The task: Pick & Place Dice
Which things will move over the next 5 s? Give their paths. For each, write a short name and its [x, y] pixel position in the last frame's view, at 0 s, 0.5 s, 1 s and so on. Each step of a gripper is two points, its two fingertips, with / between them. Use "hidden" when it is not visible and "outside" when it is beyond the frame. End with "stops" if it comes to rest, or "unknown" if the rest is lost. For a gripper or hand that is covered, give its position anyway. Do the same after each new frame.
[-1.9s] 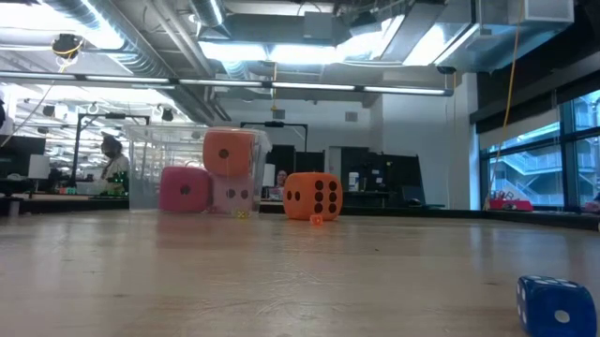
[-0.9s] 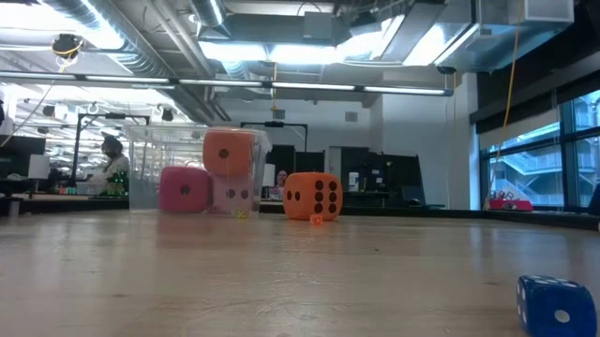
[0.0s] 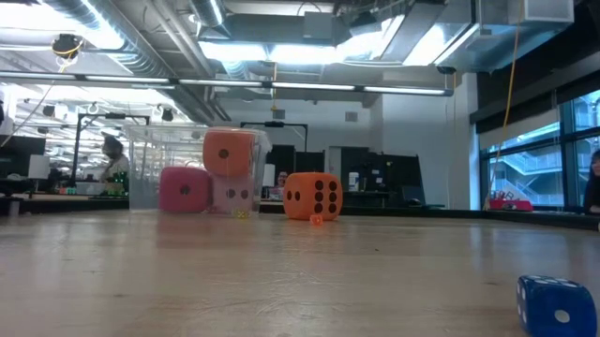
robot's left gripper: outside outside outside [237, 14]/[237, 14] [196, 98]/[197, 97] [186, 123]/[187, 122] [178, 140]/[182, 138] [191, 124]/[199, 116] [288, 63]/[288, 56] [314, 128]/[308, 132] [311, 166]/[303, 180]
robot's right gripper: outside outside outside outside outside/[357, 3] [381, 1]/[388, 24] [370, 13]/[377, 38] [367, 7]/[375, 33] outside/[384, 18] outside outside

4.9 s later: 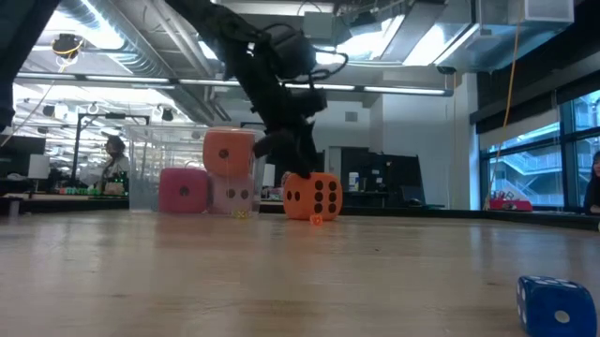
large orange foam die: [312, 197] [313, 197] [314, 197] [328, 197] [351, 197] stops
robot's left gripper: [313, 162]/[306, 175] [306, 195]/[295, 209] [297, 219]/[290, 228] [297, 225]/[295, 228] [295, 172]/[295, 172] [343, 104]/[343, 104] [354, 127]/[354, 126] [301, 64]/[310, 51] [230, 23]/[236, 9] [207, 36]/[212, 25] [202, 36]/[206, 26]
robot's right gripper: outside outside outside outside outside outside outside outside/[413, 10] [356, 70]/[360, 78] [342, 133]/[344, 125] [340, 155]/[341, 146]

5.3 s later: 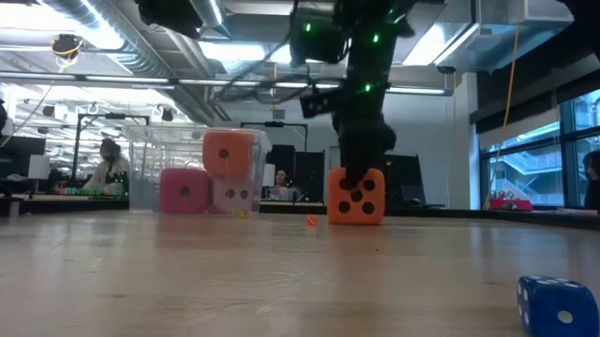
large orange foam die: [355, 197] [351, 194] [350, 193] [349, 174] [327, 155] [280, 138] [233, 121] [199, 109] [191, 68] [195, 34] [201, 4]
robot's left gripper: [199, 39]/[202, 29] [198, 38]/[201, 27] [197, 39]/[199, 29] [190, 45]/[192, 38] [184, 47]/[184, 41] [195, 44]/[189, 35] [171, 43]/[159, 23] [164, 51]/[150, 32] [170, 26]/outside [193, 16]/outside [196, 3]/outside
robot's right gripper: [348, 186]/[344, 170] [347, 205]/[346, 190] [344, 204]/[348, 194] [338, 179]/[346, 177] [329, 111]/[343, 123] [292, 26]/[306, 53] [231, 74]/[249, 103] [199, 88]/[215, 118] [194, 48]/[207, 83] [201, 8]/[211, 45] outside

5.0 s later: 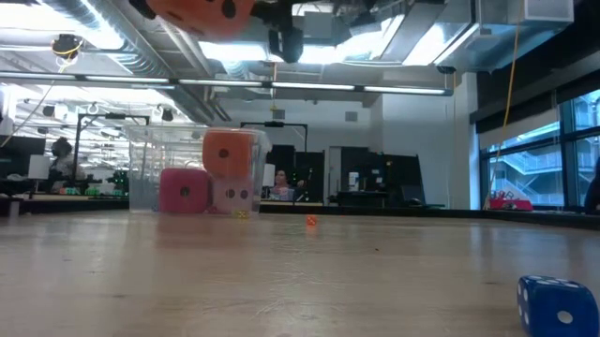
large orange foam die: [201, 5] [204, 1] [204, 3] [210, 11] [220, 6] [230, 0] [235, 7] [225, 25] [202, 71] [183, 113] [182, 138]
robot's left gripper: [195, 3]/outside [211, 5]/outside [215, 19]/outside [218, 33]/[205, 1] [213, 32]/[212, 22] outside outside [201, 12]/[201, 12] [181, 63]/[181, 63] [172, 98]/[172, 98] [175, 120]/[175, 120]
robot's right gripper: outside/[216, 1] outside outside outside/[219, 15] outside/[218, 14] outside outside outside outside outside outside

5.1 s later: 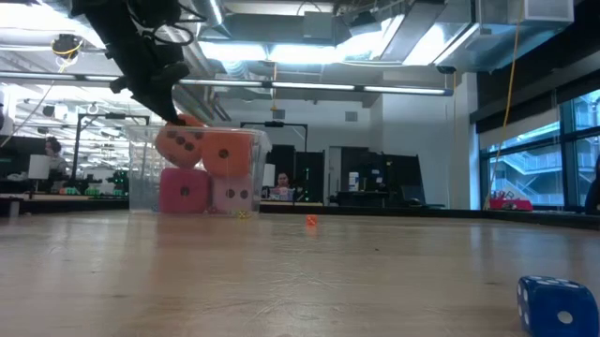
robot's left gripper: [174, 120]/[174, 120] [179, 115]/[181, 114] [180, 91]/[189, 88] [199, 33]/[204, 18] [188, 1]/outside [190, 5]/outside stops
robot's right gripper: outside outside outside/[336, 25] [297, 109]/[327, 122] [295, 190]/[321, 193] [301, 219]/[323, 220] [295, 215]/[315, 217] [295, 222]/[316, 224] [299, 225]/[321, 227] stops

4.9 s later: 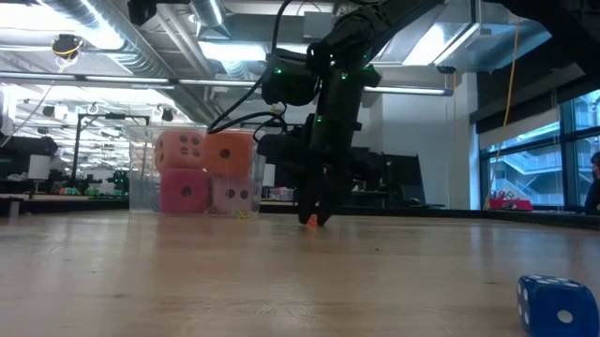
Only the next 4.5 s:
robot's left gripper: [192, 5]/outside [192, 5]/outside [192, 5]/outside [192, 5]/outside outside outside outside outside outside outside
robot's right gripper: [302, 226]/[318, 228] [302, 226]/[312, 227] [302, 226]/[309, 227] [302, 224]/[308, 225] [283, 135]/[288, 140] outside outside outside outside outside

